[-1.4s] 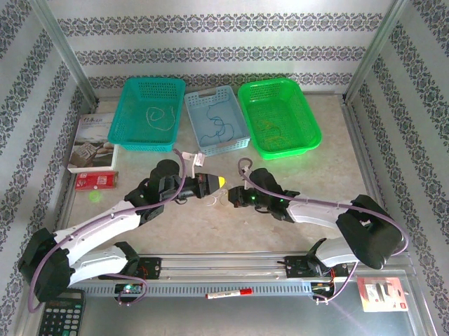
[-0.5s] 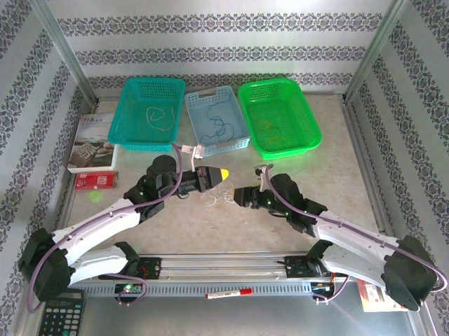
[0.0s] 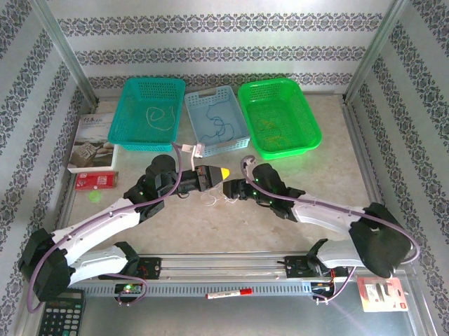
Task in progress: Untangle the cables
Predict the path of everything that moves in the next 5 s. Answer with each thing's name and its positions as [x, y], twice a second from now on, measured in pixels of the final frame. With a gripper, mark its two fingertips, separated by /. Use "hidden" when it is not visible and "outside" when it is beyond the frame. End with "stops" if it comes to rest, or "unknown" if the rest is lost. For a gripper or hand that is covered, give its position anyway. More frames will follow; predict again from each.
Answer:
thin yellow cable: [227, 188] [229, 182] [230, 177] [231, 174] [231, 172] [231, 170] [242, 164] [257, 147] [261, 127] [264, 118] [263, 117]
robot's left gripper: [229, 172]/[229, 172] [227, 160]/[227, 160] [224, 152]/[224, 152] [224, 156]/[224, 156] [226, 156]/[226, 156] [226, 156]/[226, 156] [219, 151]/[219, 151] [211, 150]/[217, 150] [204, 154]/[217, 154] [201, 158]/[216, 158] [192, 170]/[209, 168]
robot's right gripper: [224, 185]/[236, 183] [224, 192]/[233, 191] [226, 192]/[237, 191] [244, 182]/[256, 181] [248, 179]/[259, 176] [232, 175]/[243, 172] [246, 168]/[246, 168] [269, 128]/[269, 128] [278, 100]/[278, 100] [273, 105]/[283, 110] [250, 117]/[261, 119]

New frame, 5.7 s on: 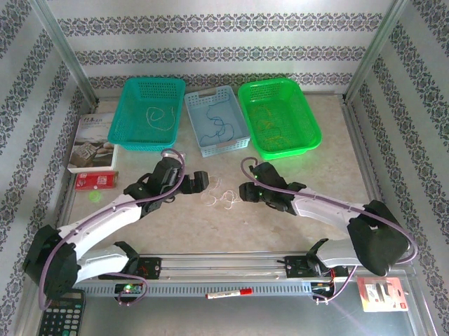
long white cable: [216, 193] [216, 193] [216, 193] [215, 194] [215, 195] [216, 192] [220, 184] [224, 179] [224, 178] [224, 179] [223, 183]
short white cable: [231, 199] [230, 199] [228, 199] [227, 198] [228, 198] [229, 196] [228, 198] [226, 200] [228, 198] [228, 201] [222, 204]
robot's left gripper: [182, 178]/[205, 177] [184, 179]/[207, 179] [184, 179]/[207, 179] [190, 184]/[209, 184] [209, 182]/[221, 183] [217, 182]/[217, 182] [220, 168]/[220, 168] [225, 169]/[225, 169] [225, 168]/[225, 168] [225, 169]/[225, 169] [224, 173]/[224, 173]
robot's right gripper: [242, 190]/[254, 189] [239, 191]/[249, 189] [242, 191]/[242, 191] [239, 182]/[246, 181] [247, 183]/[259, 183] [246, 183]/[257, 183] [239, 172]/[250, 172] [237, 167]/[247, 167] [226, 165]/[235, 164] [240, 155]/[240, 155] [243, 161]/[251, 161]

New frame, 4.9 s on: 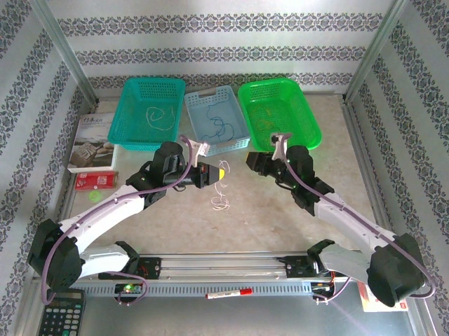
long white cable: [222, 183] [227, 181] [226, 180] [225, 179] [225, 176] [228, 172] [227, 177] [225, 174] [223, 172] [221, 171] [225, 158]
short white cable: [220, 204] [230, 205] [226, 206] [223, 206] [222, 202] [233, 197] [214, 213] [218, 213] [220, 213] [220, 213] [220, 205]
robot's left gripper: [224, 173]/[224, 173] [227, 169]/[227, 169] [231, 164]/[231, 164] [231, 164]/[231, 164] [232, 163]/[232, 163] [219, 167]/[219, 167] [207, 194]/[207, 194] [201, 186]/[212, 190] [201, 165]/[214, 179] [219, 159]/[225, 165] [227, 133]/[227, 133]
robot's right gripper: [246, 154]/[252, 154] [234, 178]/[243, 176] [223, 187]/[233, 183] [221, 185]/[231, 180] [216, 177]/[224, 174] [258, 162]/[258, 162] [273, 146]/[273, 146] [238, 135]/[238, 135] [231, 139]/[232, 139] [224, 145]/[224, 144] [239, 157]/[253, 148]

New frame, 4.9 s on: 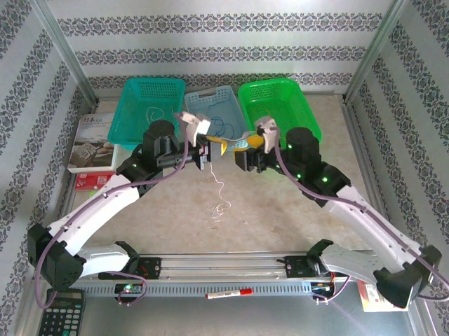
long white cable: [222, 165] [237, 133] [243, 126] [209, 92] [180, 59] [160, 69] [156, 125] stops
short white cable: [220, 211] [222, 179] [234, 188] [233, 188] [235, 183] [236, 183] [236, 183] [236, 183] [232, 177] [228, 169] [224, 160]
robot's left gripper: [226, 144]/[226, 144] [230, 111]/[230, 111] [236, 101]/[236, 101] [206, 46]/[206, 46] [162, 23]/[162, 23] [140, 41]/[140, 41] [134, 88]/[151, 82] [152, 95]/[170, 91] [180, 140]/[197, 140] [204, 154]/[217, 160] [209, 155]/[222, 164]
robot's right gripper: [233, 151]/[246, 141] [237, 183]/[251, 177] [224, 168]/[238, 161] [231, 176]/[233, 175] [232, 181]/[241, 178] [238, 176]/[250, 173] [238, 183]/[250, 181] [236, 185]/[243, 184] [234, 172]/[234, 172] [229, 162]/[229, 162] [228, 162]/[228, 162]

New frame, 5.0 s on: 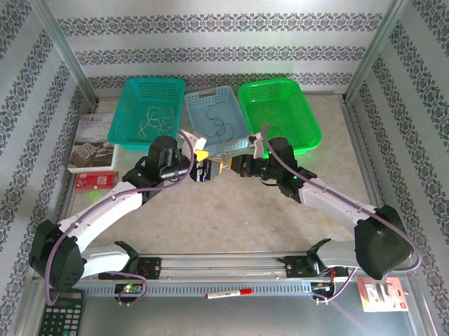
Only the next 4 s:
short white cable: [224, 160] [224, 159] [222, 155] [240, 136] [196, 97] [156, 111] [161, 127] stops
robot's left gripper: [209, 155]/[222, 164] [216, 157]/[219, 159] [219, 138]/[219, 138] [222, 127]/[222, 127] [171, 72]/[171, 72] [147, 79]/[147, 79] [130, 108]/[154, 107] [126, 163]/[151, 162] [138, 161]/[161, 163]
robot's right gripper: [228, 163]/[228, 163] [228, 162]/[228, 162] [230, 173]/[236, 174] [242, 166]/[254, 164] [247, 179]/[261, 178] [260, 177]/[274, 178] [272, 170]/[296, 171] [292, 168]/[317, 170] [292, 155]/[316, 157]

